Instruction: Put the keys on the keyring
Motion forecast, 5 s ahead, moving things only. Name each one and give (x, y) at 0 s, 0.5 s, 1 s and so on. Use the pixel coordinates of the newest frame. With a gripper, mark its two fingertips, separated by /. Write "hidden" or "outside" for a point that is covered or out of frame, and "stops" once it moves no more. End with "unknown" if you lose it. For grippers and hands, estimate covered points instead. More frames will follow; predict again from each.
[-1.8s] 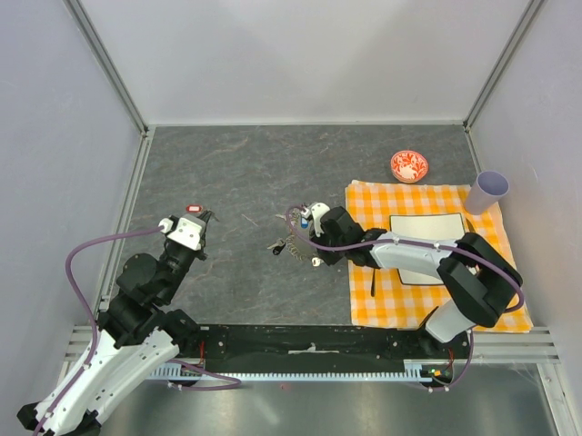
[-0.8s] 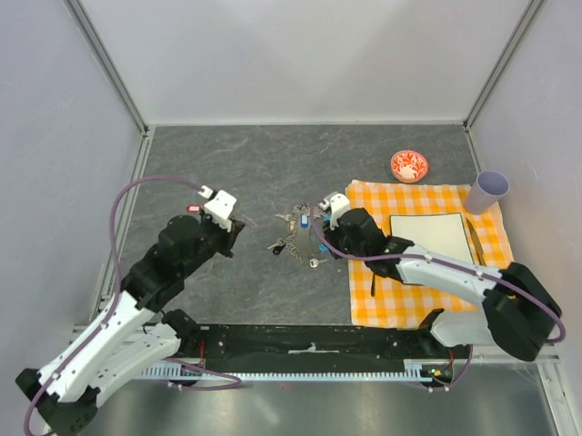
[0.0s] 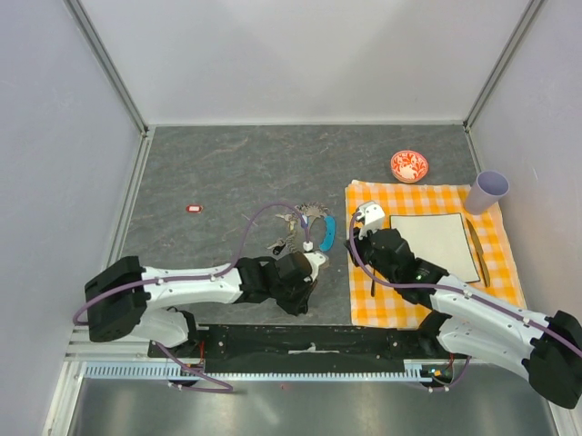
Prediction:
robot's left gripper: (306, 310)/(306, 310) (306, 298)/(306, 298) (305, 296)/(305, 296) (300, 286)/(309, 292) (299, 251)/(306, 255) (304, 257)/(307, 258) (300, 253)/(306, 256) (307, 254)/(307, 254) (289, 241)/(289, 241) (281, 241)/(281, 241) (283, 232)/(283, 232)
robot's right gripper: (345, 241)/(349, 240) (345, 240)/(348, 239) (345, 242)/(348, 240) (344, 239)/(352, 236) (348, 239)/(360, 235) (350, 240)/(363, 236) (351, 240)/(363, 236) (350, 240)/(363, 236) (334, 242)/(345, 236) (300, 248)/(306, 241) (284, 236)/(287, 227)

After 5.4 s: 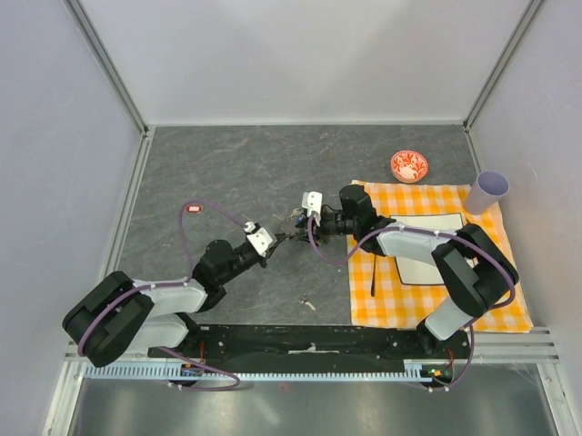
large keyring with blue handle and keys: (302, 227) (302, 227) (300, 228) (299, 225) (294, 212) (299, 215) (301, 217) stops
robot's left gripper: (287, 234)/(287, 234) (290, 238)/(290, 238) (291, 240)/(291, 240) (291, 240)/(291, 240) (256, 203)/(270, 213) (263, 216)/(280, 232) (278, 230)/(288, 246) (287, 234)/(291, 241) (291, 238)/(292, 241) stops
robot's right gripper: (295, 237)/(296, 226) (294, 238)/(294, 229) (294, 239)/(294, 235) (294, 240)/(294, 240) (287, 185)/(287, 185) (291, 224)/(291, 224) (292, 234)/(292, 234) (293, 239)/(293, 239) stops

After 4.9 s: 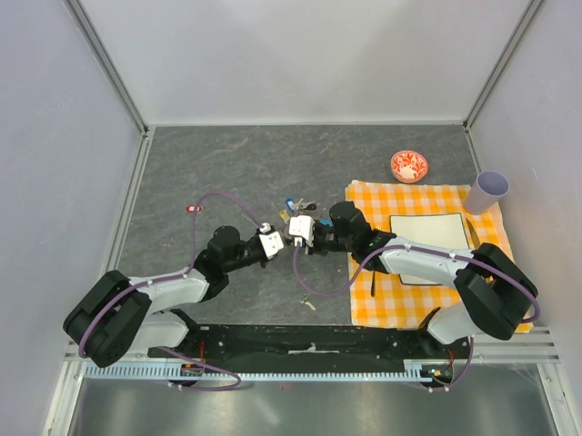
robot's left gripper: (292, 241)/(292, 241) (286, 237)/(286, 237) (283, 234)/(283, 234) (281, 233)/(281, 233) (279, 231)/(279, 231) stops
robot's right gripper: (295, 241)/(295, 240) (295, 246)/(307, 217) (316, 268)/(334, 249) (312, 293)/(332, 274) (301, 312)/(320, 290) (297, 301)/(319, 287) (298, 295)/(309, 291) (302, 293)/(308, 291) (305, 293)/(306, 293) (316, 282)/(316, 282) (311, 295)/(311, 295)

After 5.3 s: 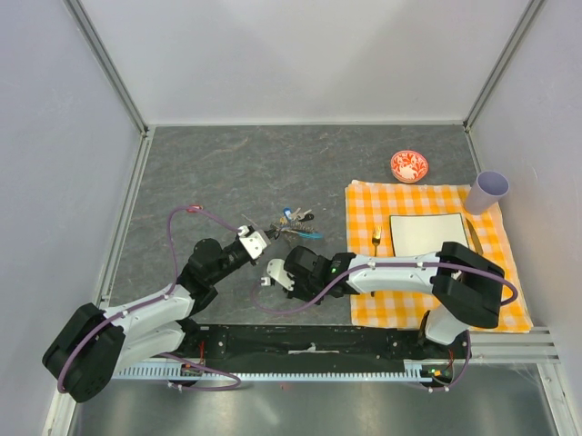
large keyring with blue handle and keys: (296, 226) (296, 226) (296, 226) (296, 226) (296, 226) (296, 226) (296, 226) (299, 237) (307, 253) (310, 258) (311, 259)
robot's left gripper: (277, 230)/(277, 230) (277, 230)/(277, 230) (277, 230)/(277, 230) (277, 230)/(277, 230) (277, 230)/(277, 230) (277, 230)/(277, 230) (278, 231)/(278, 231) (285, 241)/(285, 241) (298, 254)/(298, 254) (304, 255)/(304, 255) (305, 255)/(305, 255)
robot's right gripper: (304, 296)/(305, 294) (307, 297)/(311, 286) (306, 296)/(310, 288) (302, 296)/(306, 290) (304, 296)/(306, 292) (304, 296)/(305, 293) (307, 293)/(307, 293) (323, 250)/(323, 250) (330, 243)/(330, 243) (322, 253)/(322, 253) (317, 255)/(317, 255)

